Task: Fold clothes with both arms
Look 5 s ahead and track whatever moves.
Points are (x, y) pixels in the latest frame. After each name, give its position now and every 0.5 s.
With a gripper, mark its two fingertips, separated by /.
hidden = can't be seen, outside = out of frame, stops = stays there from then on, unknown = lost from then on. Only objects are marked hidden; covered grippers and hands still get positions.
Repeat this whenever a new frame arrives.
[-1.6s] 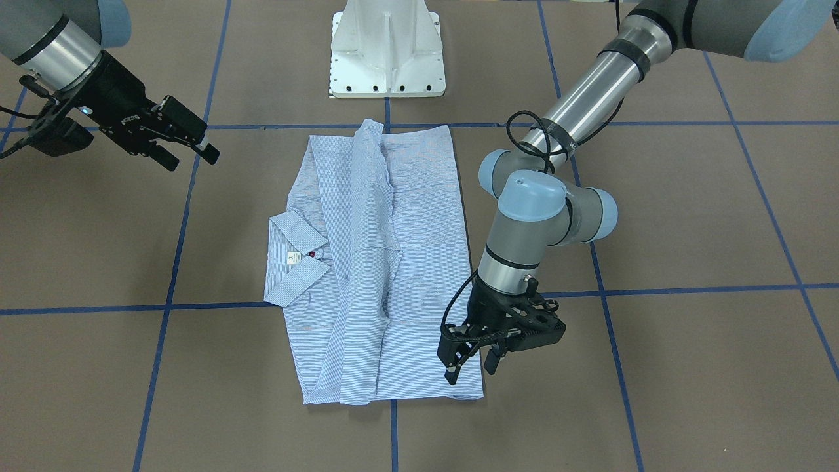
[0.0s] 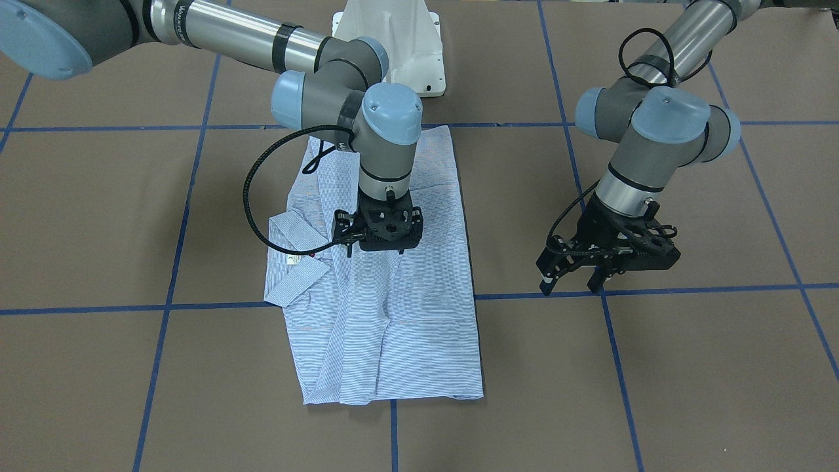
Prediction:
robot's right gripper: (396, 252)/(349, 255) (392, 246)/(346, 248) (372, 242)/(328, 244) (317, 232)/(270, 234) (315, 228)/(265, 233) (350, 208)/(304, 218) (354, 204)/(310, 215) (356, 209)/(314, 219) (351, 212)/(309, 222) (335, 223)/(291, 232) (301, 232)/(254, 239)

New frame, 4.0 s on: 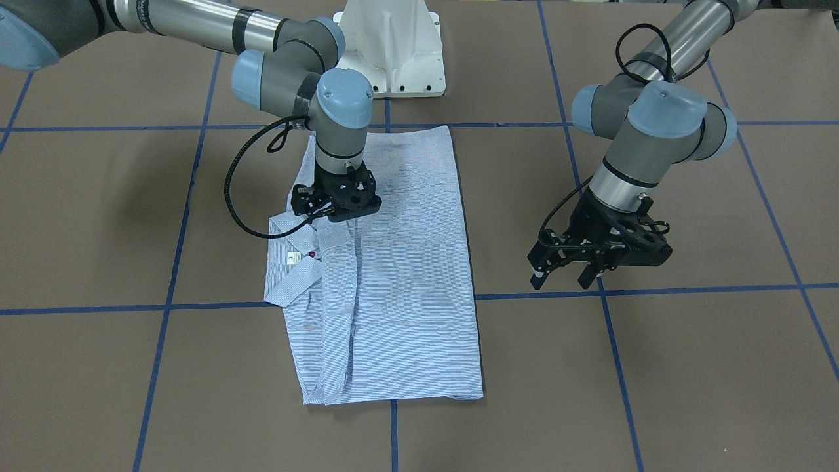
robot's left gripper: (579, 288)/(535, 288) (578, 288)/(534, 288) (577, 288)/(532, 288) (576, 288)/(531, 288) (574, 285)/(529, 285) (535, 243)/(494, 244) (479, 158)/(442, 160) (461, 132)/(427, 139) (459, 127)/(428, 136) (454, 124)/(426, 133) (452, 129)/(428, 137)
robot's right gripper: (352, 211)/(310, 221) (337, 222)/(293, 231) (304, 233)/(257, 239) (257, 211)/(207, 216) (273, 190)/(223, 198) (292, 153)/(241, 162) (288, 133)/(237, 140) (294, 123)/(246, 131) stops

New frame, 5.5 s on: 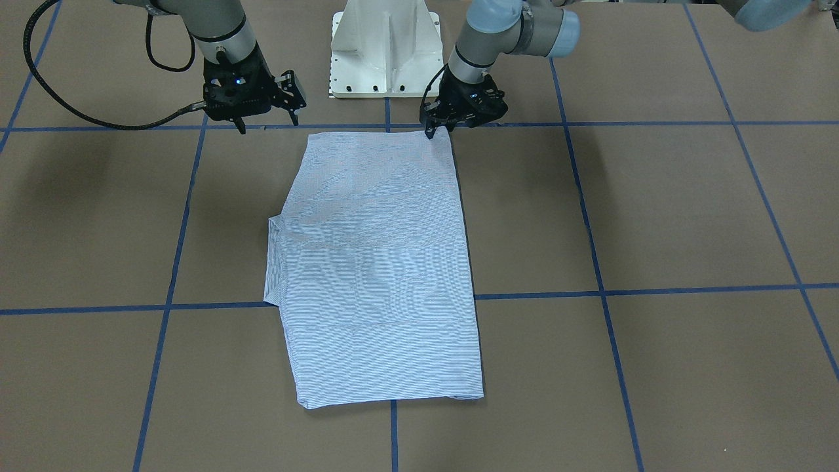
robot's right gripper: (294, 124)/(246, 132) (294, 124)/(246, 132) (294, 124)/(246, 132) (297, 123)/(249, 130) (315, 122)/(269, 124) (330, 133)/(291, 123) (339, 146)/(304, 133) stops

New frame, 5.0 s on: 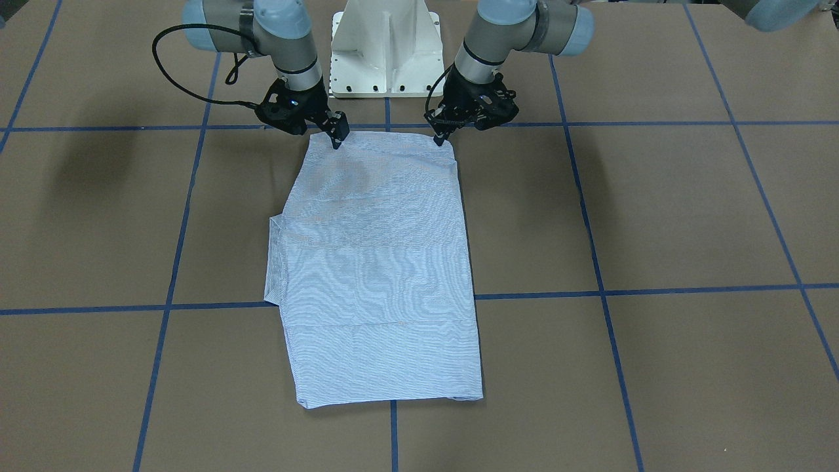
light blue striped shirt: (378, 269) (378, 270) (378, 270) (378, 270) (378, 270) (378, 271) (378, 270) (380, 251) (383, 231) (386, 205) (390, 160)
robot's left gripper: (438, 145)/(437, 145) (438, 145)/(438, 145) (439, 146)/(438, 146) (439, 146)/(438, 146) (439, 146)/(439, 146) (439, 146)/(439, 147) (440, 148)/(439, 148) (439, 142)/(438, 142) (438, 113)/(437, 113) (435, 61)/(435, 61) (440, 16)/(440, 16)
robot's right gripper: (336, 147)/(305, 134) (339, 148)/(310, 137) (343, 149)/(316, 138) (344, 151)/(314, 139) (344, 152)/(314, 140) (340, 152)/(320, 144) (334, 150)/(333, 150) (335, 138)/(334, 138) (336, 107)/(335, 107) (322, 75)/(321, 75) (311, 33)/(310, 32)

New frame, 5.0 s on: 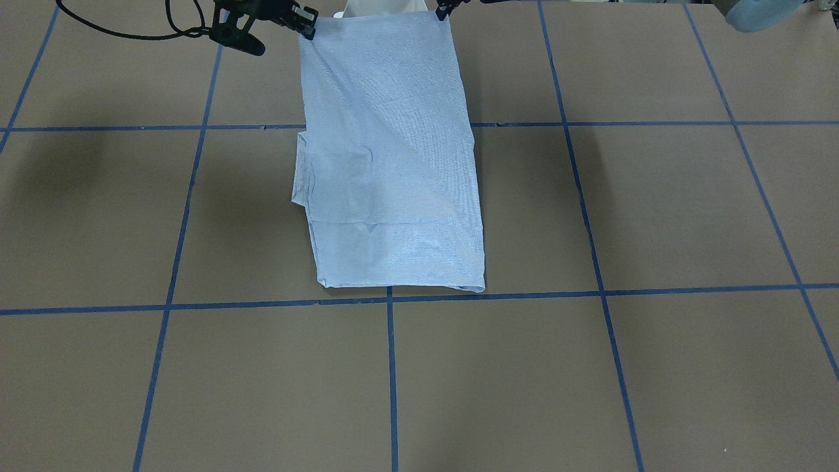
light blue striped shirt: (389, 160) (392, 161) (395, 162) (397, 177) (398, 196) (397, 211) (394, 222) (392, 233) stops
robot's left gripper: (440, 19)/(439, 19) (441, 1)/(440, 1) (440, 47)/(440, 47) (442, 121)/(442, 121) (453, 186)/(453, 186) (457, 218)/(457, 218) (461, 248)/(460, 248) (459, 276)/(458, 276) (456, 286)/(455, 286) (472, 285)/(443, 295) (486, 285)/(448, 298)
robot's right gripper: (312, 35)/(310, 35) (314, 31)/(313, 30) (332, 70)/(331, 70) (324, 111)/(323, 111) (331, 164)/(330, 164) (325, 201)/(324, 200) (335, 229)/(333, 228) (329, 245)/(328, 245) (330, 254)/(321, 250) (350, 262)/(309, 247) (373, 252)/(327, 251)

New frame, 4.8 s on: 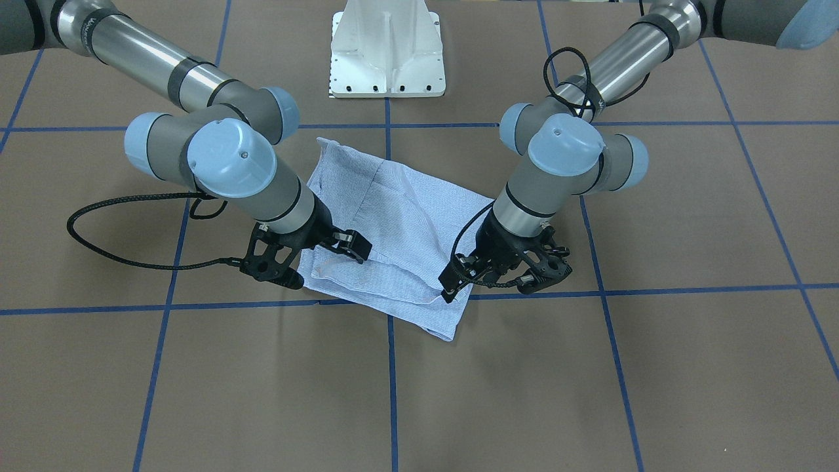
light blue striped shirt: (392, 239) (392, 239) (392, 239) (392, 239) (392, 239) (392, 239) (389, 243) (384, 251) stops
robot's left gripper: (486, 287)/(447, 300) (488, 284)/(449, 295) (498, 285)/(459, 296) (499, 284)/(460, 295) (501, 285)/(462, 296) (503, 286)/(463, 298) (505, 287)/(465, 299) (506, 287)/(466, 299) (506, 287)/(466, 299) (514, 279)/(475, 289) (591, 254)/(548, 253)
robot's right gripper: (367, 255)/(321, 246) (375, 247)/(329, 260) (366, 245)/(326, 266) (364, 244)/(331, 264) (357, 246)/(345, 253) (351, 248)/(350, 249) (344, 255)/(344, 255) (329, 273)/(329, 273) (336, 274)/(314, 285) (324, 271)/(277, 291) (248, 259)/(192, 273)

